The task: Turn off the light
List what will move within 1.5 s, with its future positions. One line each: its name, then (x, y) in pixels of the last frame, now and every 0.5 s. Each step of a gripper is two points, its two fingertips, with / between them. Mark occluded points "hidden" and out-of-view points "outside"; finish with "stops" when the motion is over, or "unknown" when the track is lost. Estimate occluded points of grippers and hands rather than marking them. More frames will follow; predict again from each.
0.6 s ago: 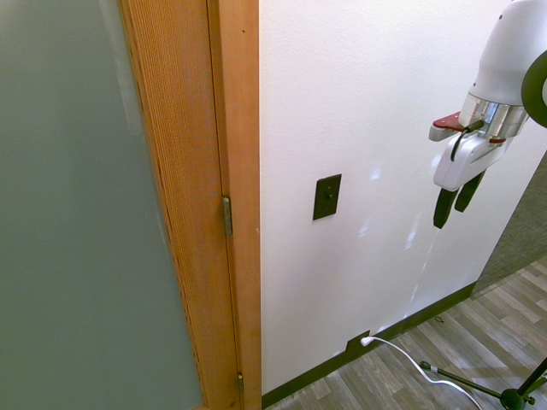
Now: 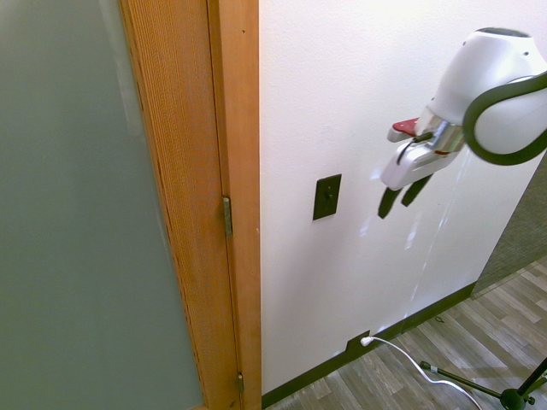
robot gripper: (381, 217)/(404, 205) (334, 210)/(360, 203) (326, 206)/(346, 201) (328, 202)/(340, 199)

